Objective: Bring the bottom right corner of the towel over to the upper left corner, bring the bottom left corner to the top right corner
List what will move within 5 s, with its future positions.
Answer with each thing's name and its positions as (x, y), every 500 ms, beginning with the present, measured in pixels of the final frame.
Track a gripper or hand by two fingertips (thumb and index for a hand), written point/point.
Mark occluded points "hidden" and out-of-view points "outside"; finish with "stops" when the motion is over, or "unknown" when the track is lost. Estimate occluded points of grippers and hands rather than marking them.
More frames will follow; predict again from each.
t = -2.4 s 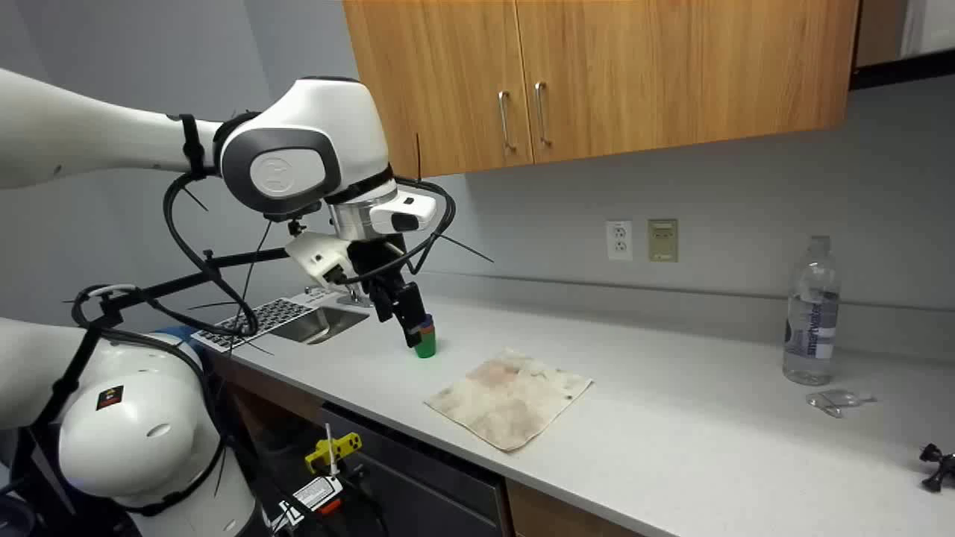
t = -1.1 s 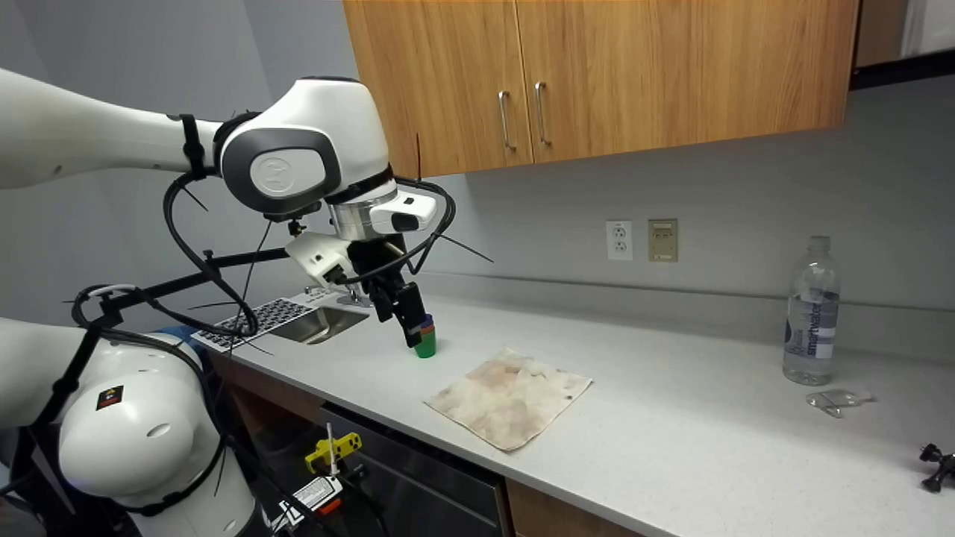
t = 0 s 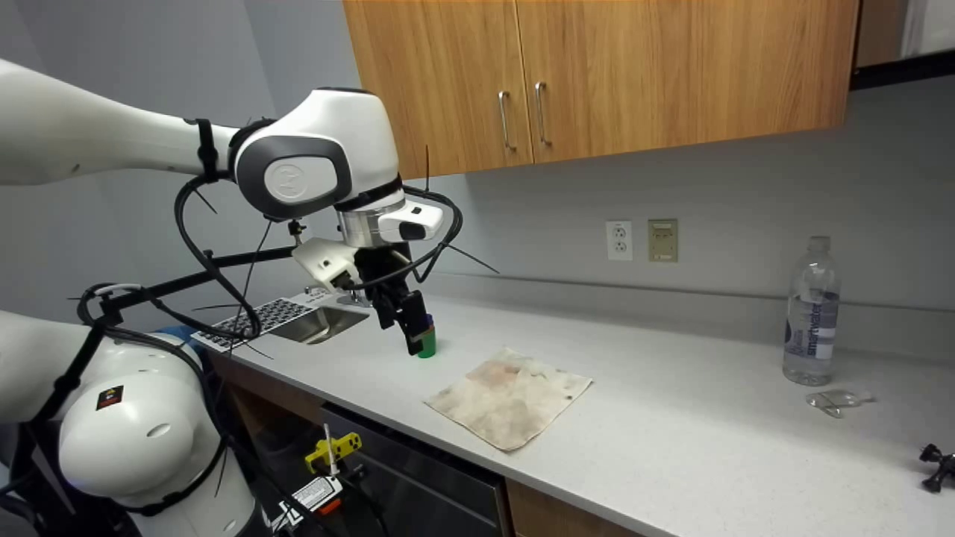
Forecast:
human hand: outside outside outside (21, 425)/(15, 436) (20, 443)/(36, 454) (9, 447)/(37, 453) outside outside (19, 422)/(33, 439) (14, 449)/(34, 449) outside
gripper: (417, 351)/(390, 328) (429, 351)/(403, 329) (449, 362)/(422, 340) (451, 366)/(425, 344) (471, 371)/(446, 348) (487, 383)/(465, 356) (488, 383)/(467, 356) (490, 388)/(469, 360) (503, 407)/(482, 379) (514, 434)/(492, 404) (517, 449)/(496, 418)

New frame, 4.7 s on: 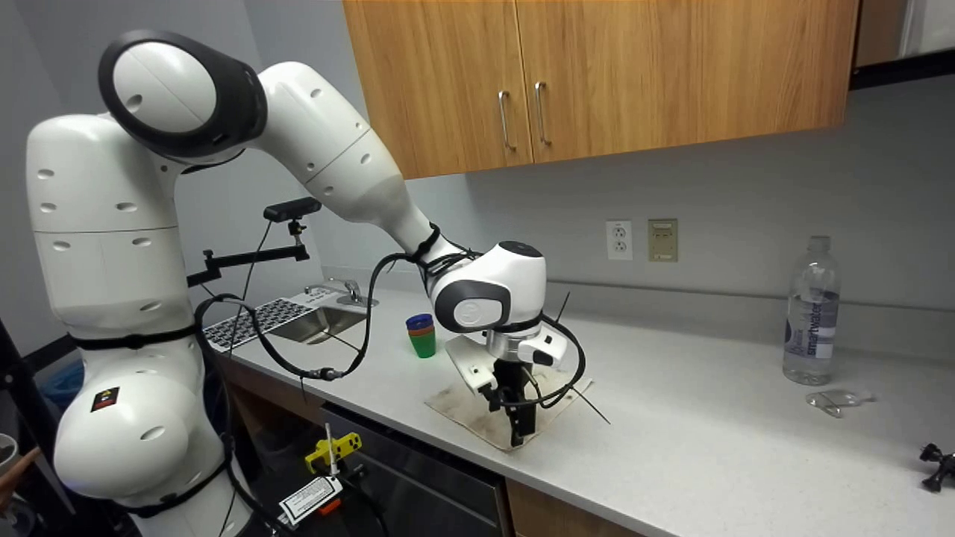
human hand: (12, 458)/(34, 452) outside outside outside (14, 457)/(31, 461) (6, 459)/(19, 456) (7, 418)/(22, 422) (30, 403)/(51, 402) (56, 383)/(78, 381) (64, 371)/(75, 381) (50, 385)/(60, 393)
gripper: (516, 443)/(495, 412) (516, 449)/(495, 418) (514, 454)/(493, 423) (517, 462)/(496, 431) (518, 460)/(504, 438) (515, 447)/(513, 443) (515, 452)/(513, 448) (512, 423)/(510, 420) (518, 391)/(516, 389) (519, 363)/(516, 362) (517, 377)/(514, 376)

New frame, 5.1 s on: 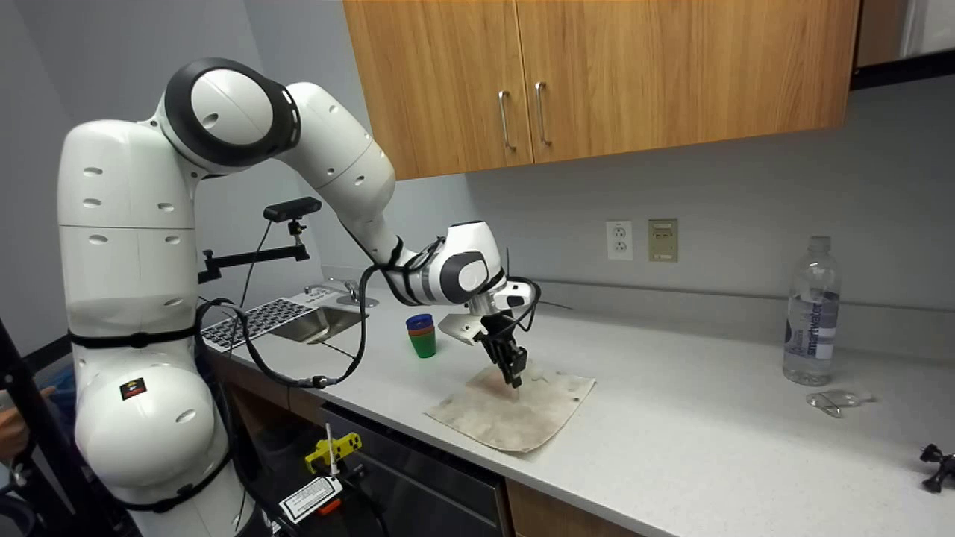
human hand: (45, 391)/(55, 397) (17, 434)/(24, 433) (15, 454)/(29, 450) (15, 473)/(37, 466) (18, 467)/(39, 470) (22, 460)/(41, 473) (25, 452)/(43, 476) (28, 455)/(43, 473) (30, 458)/(43, 470) (59, 411)/(75, 415) (75, 384)/(89, 390)
gripper: (517, 385)/(511, 381) (537, 418)/(515, 405) (542, 443)/(514, 419) (531, 453)/(502, 424) (533, 462)/(505, 432) (543, 466)/(512, 438) (534, 461)/(505, 433) (532, 451)/(518, 439) (526, 444)/(525, 443) (520, 425)/(520, 424) (523, 394)/(522, 394)

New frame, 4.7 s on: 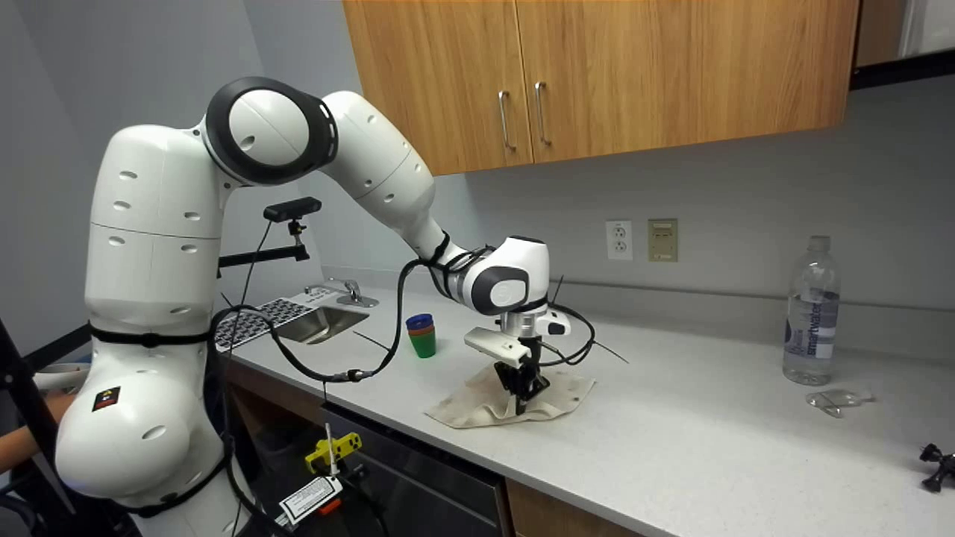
stained beige towel: (509, 398) (509, 393) (510, 389) (510, 384) stops
human hand: (69, 395)/(85, 397) (78, 379)/(91, 388) outside outside outside outside outside (57, 334)/(81, 346) outside outside outside
gripper: (520, 413)/(519, 413) (523, 387)/(522, 387) (514, 376)/(514, 375) (509, 367)/(509, 367) (503, 362)/(502, 362) (505, 357)/(504, 357) (505, 357)/(494, 354) (509, 351)/(485, 345) (495, 366)/(471, 358) (473, 396)/(451, 384) (458, 412)/(437, 398)

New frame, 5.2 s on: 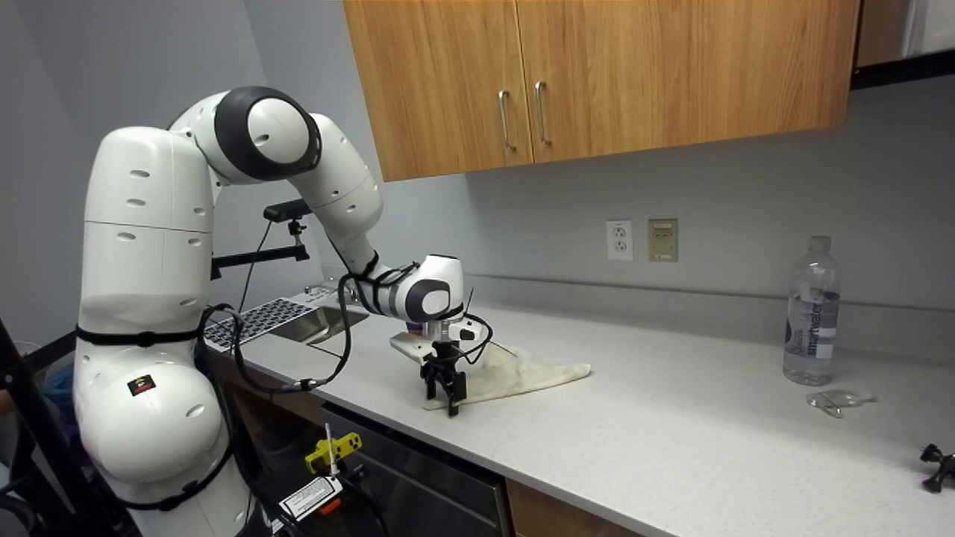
stained beige towel: (507, 377) (507, 377) (507, 377) (495, 384) (484, 389) (490, 387) (501, 383) (508, 380) stops
human hand: outside outside outside outside outside (36, 337)/(60, 345) outside outside outside (58, 337)/(79, 339) outside
gripper: (453, 413)/(432, 399) (449, 408)/(437, 399) (448, 404)/(446, 403) (437, 421)/(435, 419) (423, 433)/(420, 431) (453, 398)/(450, 397) (491, 365)/(488, 365) (521, 367)/(519, 367) (535, 366)/(526, 364) (535, 357)/(517, 353) (514, 352)/(493, 346)

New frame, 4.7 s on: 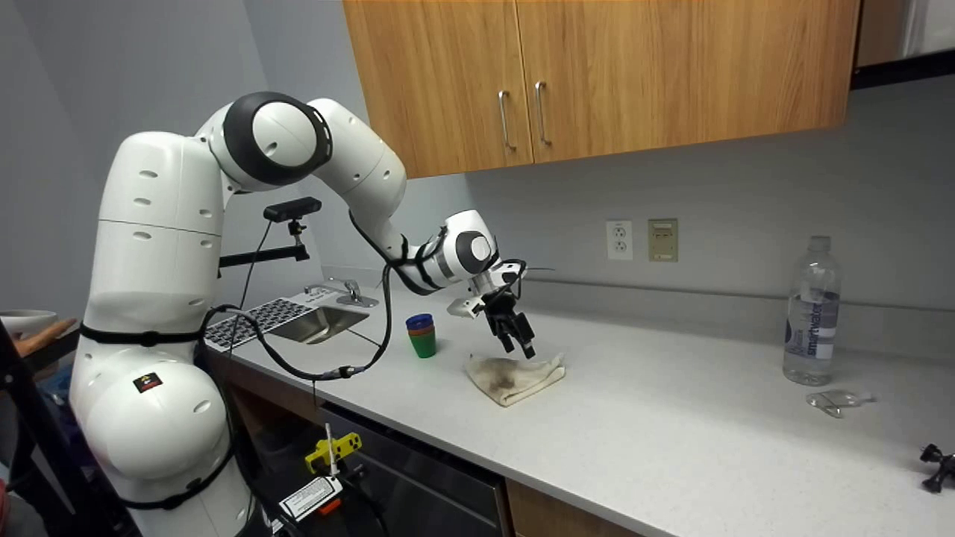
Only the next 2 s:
gripper: (531, 356)/(512, 351) (506, 347)/(483, 340) (485, 327)/(458, 319) (473, 316)/(443, 306) (472, 317)/(442, 307)

